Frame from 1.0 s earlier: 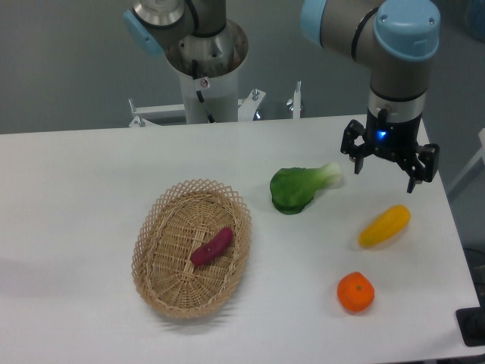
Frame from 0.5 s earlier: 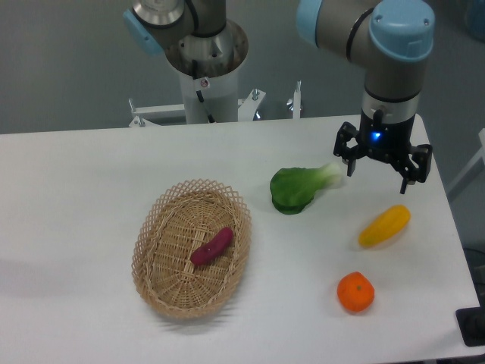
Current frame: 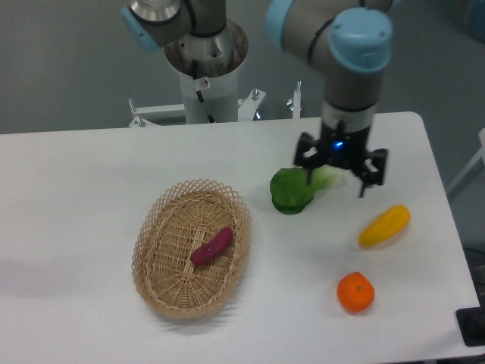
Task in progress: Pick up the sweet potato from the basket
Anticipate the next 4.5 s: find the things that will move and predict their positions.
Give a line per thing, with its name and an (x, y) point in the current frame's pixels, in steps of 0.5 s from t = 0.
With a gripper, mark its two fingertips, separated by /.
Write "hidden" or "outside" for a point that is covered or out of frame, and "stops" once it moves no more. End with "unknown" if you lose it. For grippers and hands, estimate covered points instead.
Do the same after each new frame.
purple sweet potato: (212, 246) (212, 246) (212, 246) (212, 246) (211, 244) (213, 242) (232, 240) (288, 229) (360, 203) (394, 187)
gripper: (360, 190)/(312, 179) (271, 227)/(225, 219) (222, 258)/(184, 244) (220, 259)/(186, 242) (214, 261)/(193, 250) (210, 260)/(199, 254) (225, 256)/(216, 251) (281, 247)/(270, 241) (373, 216)/(360, 210) (400, 198)/(388, 192)

